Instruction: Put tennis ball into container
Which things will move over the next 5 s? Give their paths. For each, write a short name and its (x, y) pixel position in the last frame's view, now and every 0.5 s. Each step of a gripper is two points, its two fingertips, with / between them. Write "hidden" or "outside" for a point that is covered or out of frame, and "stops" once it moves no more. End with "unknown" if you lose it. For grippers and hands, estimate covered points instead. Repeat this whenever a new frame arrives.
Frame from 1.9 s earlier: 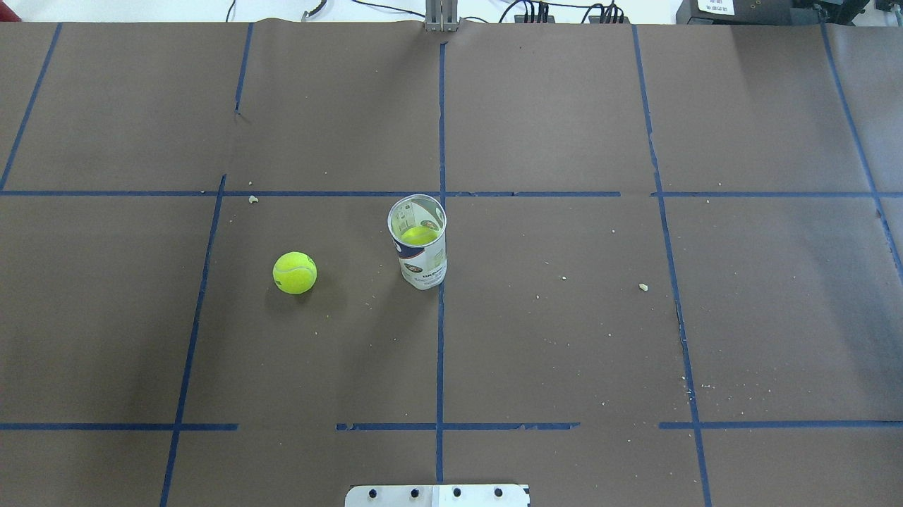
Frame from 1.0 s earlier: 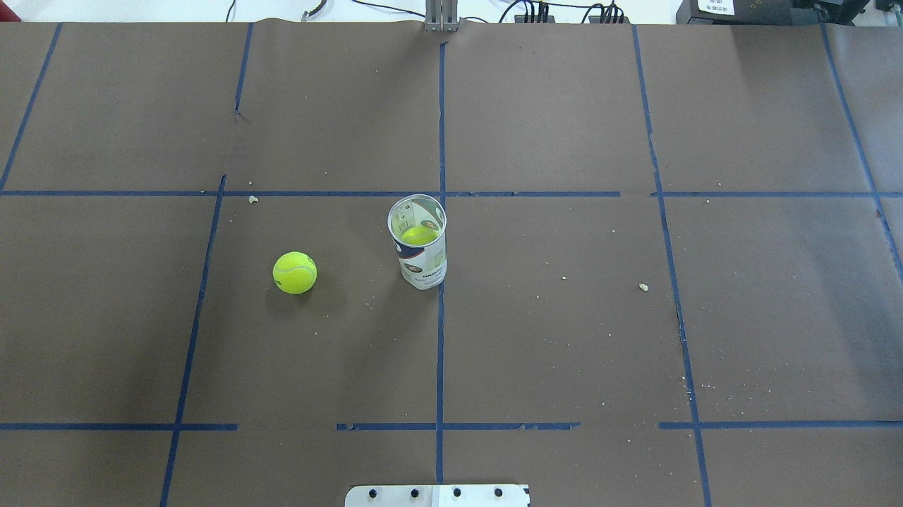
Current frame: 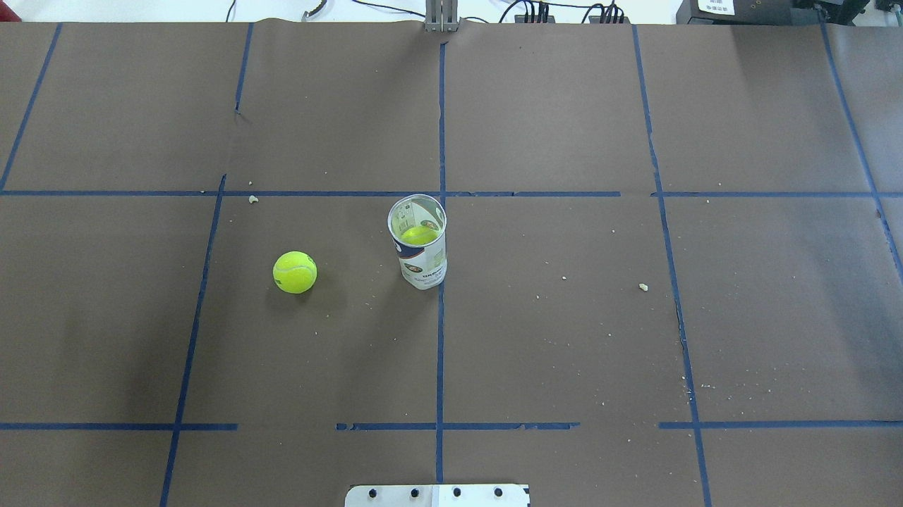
yellow tennis ball: (295, 273) (295, 271) (295, 269) (295, 269) (295, 269) (295, 269) (296, 267) (300, 259) (323, 236) (388, 204) (400, 206)
robot's left gripper: outside (113, 242)/(159, 230) (229, 258)/(278, 242) (252, 263)/(306, 248) (264, 275)/(316, 262) (269, 282)/(321, 270) (274, 277)/(323, 266) (288, 258)/(324, 248) (320, 234)/(356, 209) (377, 220)/(409, 186) (388, 223)/(419, 190)

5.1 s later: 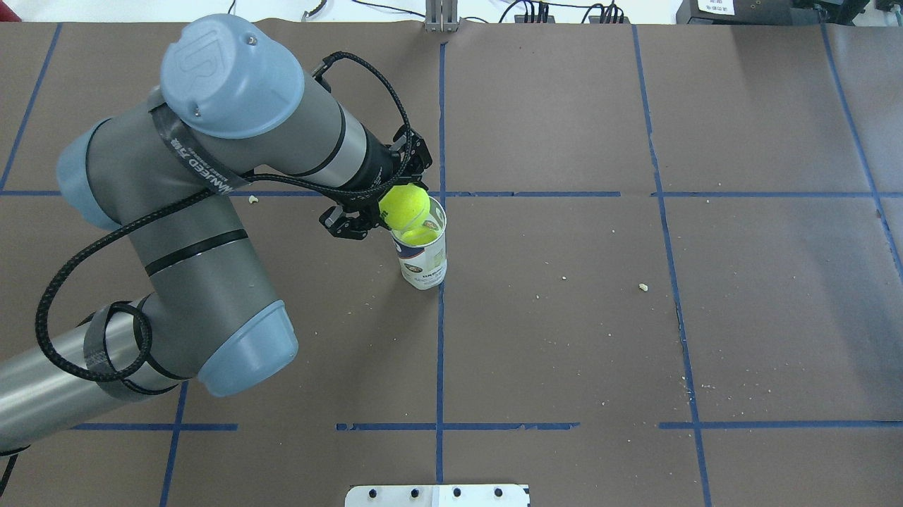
yellow tennis ball: (404, 207) (410, 203) (414, 213) (418, 224) stops
robot's left gripper: (390, 222)/(421, 190) (397, 220)/(428, 187) (386, 226)/(433, 177) (334, 215)/(387, 173) (129, 168)/(190, 152) outside outside outside outside outside outside

